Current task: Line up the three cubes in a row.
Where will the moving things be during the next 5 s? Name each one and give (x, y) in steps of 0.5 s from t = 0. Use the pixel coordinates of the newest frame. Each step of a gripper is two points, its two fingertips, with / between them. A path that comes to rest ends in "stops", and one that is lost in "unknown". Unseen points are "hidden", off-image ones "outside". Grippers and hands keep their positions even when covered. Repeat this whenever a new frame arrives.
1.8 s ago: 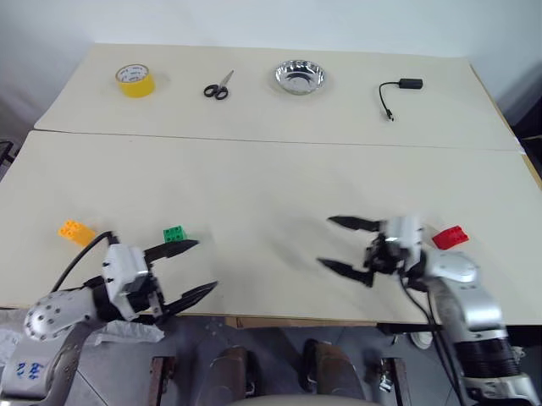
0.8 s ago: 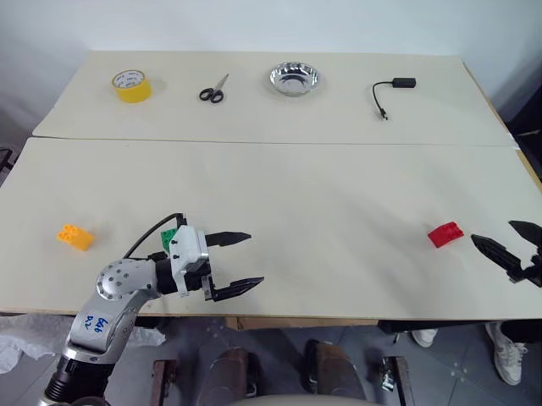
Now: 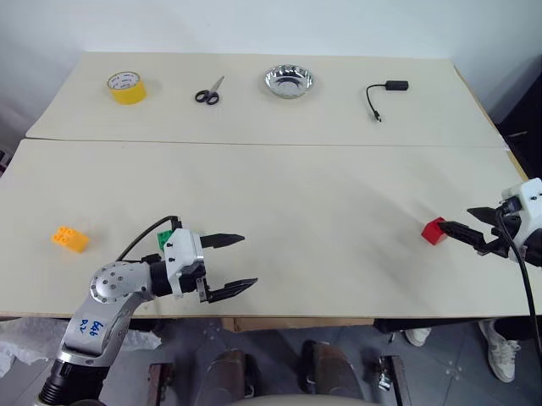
red toy block: (436, 231) (440, 233) (443, 234) (446, 233) (384, 224) (332, 228) (316, 244) stops
green toy block: (169, 243) (172, 243) (173, 243) (173, 243) (171, 242) (171, 241) (174, 240) (174, 240) (174, 240) (172, 241) (184, 241)
left gripper: (246, 238)/(258, 278) (241, 239)/(255, 279) (241, 239)/(255, 280) (242, 237)/(256, 278) (233, 240)/(248, 280) (224, 245)/(241, 285) (218, 251)/(239, 290) (167, 258)/(197, 289) (120, 263)/(155, 286) (131, 246)/(159, 270) (184, 228)/(197, 251)
right gripper: (467, 210)/(438, 223) (467, 215)/(441, 228) (462, 219)/(438, 237) (457, 222)/(439, 239) (387, 214)/(380, 233) (331, 217)/(330, 238) (315, 233)/(313, 253) (322, 216)/(322, 251) (337, 209)/(338, 255) (352, 221)/(353, 265) (355, 230)/(355, 274)

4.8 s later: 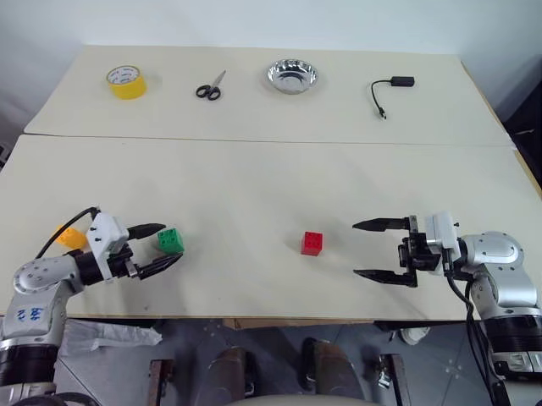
green toy block: (170, 241) (222, 240) (274, 239) (268, 239) stops
orange-yellow toy block: (70, 237) (74, 234) (80, 230) (72, 234) (68, 236) (74, 233) (65, 239) (140, 240) (205, 238) (219, 234) (220, 238)
left gripper: (166, 226)/(184, 253) (222, 228)/(231, 251) (274, 227)/(278, 250) (223, 210)/(235, 242) (150, 216)/(175, 247) (27, 282)/(75, 280) (40, 235)/(80, 238) (129, 231)/(148, 245) (205, 226)/(208, 248) (220, 222)/(222, 242) (222, 226)/(222, 251)
right gripper: (352, 226)/(353, 271) (365, 229)/(362, 273) (379, 228)/(372, 271) (355, 220)/(351, 264) (332, 214)/(330, 260) (314, 215)/(314, 264) (316, 211)/(314, 259) (332, 215)/(329, 261) (348, 220)/(342, 264) (355, 223)/(346, 267) (352, 223)/(345, 266)

